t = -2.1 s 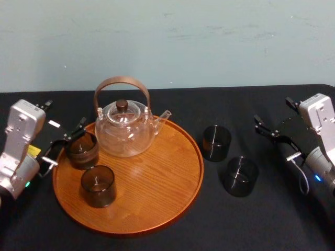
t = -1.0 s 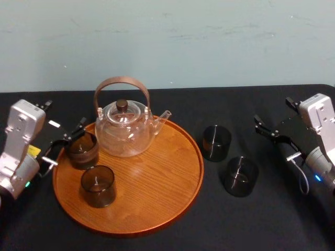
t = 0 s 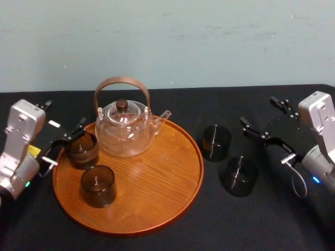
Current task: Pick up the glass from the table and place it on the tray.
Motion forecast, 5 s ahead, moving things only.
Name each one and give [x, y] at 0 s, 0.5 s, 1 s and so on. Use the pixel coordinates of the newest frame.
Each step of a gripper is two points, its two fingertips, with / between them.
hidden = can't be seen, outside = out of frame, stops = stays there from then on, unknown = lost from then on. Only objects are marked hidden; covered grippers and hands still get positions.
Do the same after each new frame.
robot's right gripper: [243, 117]/[272, 99] [232, 127]/[260, 106] [221, 141]/[248, 118] [218, 155]/[245, 131] [223, 166]/[250, 143] [222, 171]/[249, 149] [234, 175]/[262, 155] [238, 177]/[265, 158] [236, 179]/[263, 162] [234, 181]/[259, 165] [231, 180]/[256, 165]

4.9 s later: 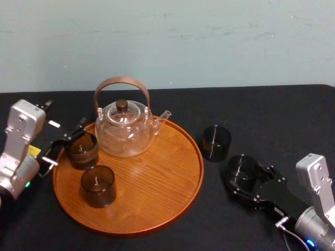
smoky glass cup: [241, 174] [241, 173] [238, 172] [238, 172] [233, 170] [211, 166] [186, 167] [165, 173] [154, 179] [149, 183] [148, 185]
robot's right gripper: [232, 181]/[257, 165] [225, 177]/[249, 161] [220, 174]/[244, 159] [222, 174]/[243, 159] [218, 172]/[239, 157] [197, 168]/[217, 149] [166, 173]/[185, 151] [147, 181]/[165, 159] [138, 186]/[155, 163] [134, 192]/[150, 169] [134, 192]/[152, 167]

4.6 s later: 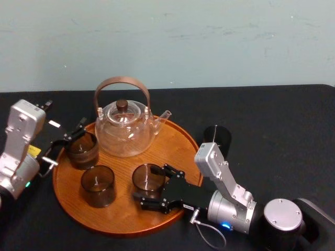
smoky glass cup: [216, 143] [216, 143] [216, 143] [216, 143] [216, 143] [216, 143] [214, 142] [213, 141] [211, 139] [208, 135] [208, 134]
robot's right gripper: [134, 192]/[150, 169] [134, 192]/[152, 167] [135, 190]/[153, 165] [144, 172]/[164, 143] [181, 161]/[204, 137] [223, 159]/[248, 144] [227, 154]/[252, 141] [209, 149]/[232, 134] [202, 146]/[224, 132] [203, 145]/[225, 130] [211, 144]/[234, 130]

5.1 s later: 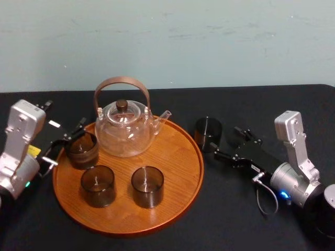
smoky glass cup: [208, 134] [208, 134] [208, 134] [208, 134] [207, 133] [207, 133] [206, 133] [206, 132] [201, 127] [184, 131] [174, 138]
robot's right gripper: [212, 143]/[234, 129] [206, 140]/[228, 126] [200, 136]/[221, 123] [196, 135]/[216, 122] [193, 133]/[214, 120] [194, 133]/[214, 120] [195, 132]/[213, 120] [194, 133]/[213, 120] [191, 126]/[210, 112] [171, 134]/[189, 117] [162, 141]/[179, 124]

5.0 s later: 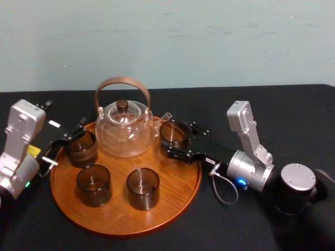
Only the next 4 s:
smoky glass cup: [174, 138] [174, 143] [173, 147] stops
robot's right gripper: [162, 141]/[179, 124] [161, 147]/[178, 130] [161, 148]/[178, 132] [161, 149]/[179, 131] [163, 141]/[182, 122] [177, 123]/[199, 102] [212, 120]/[235, 104] [249, 124]/[275, 112] [249, 125]/[275, 113]

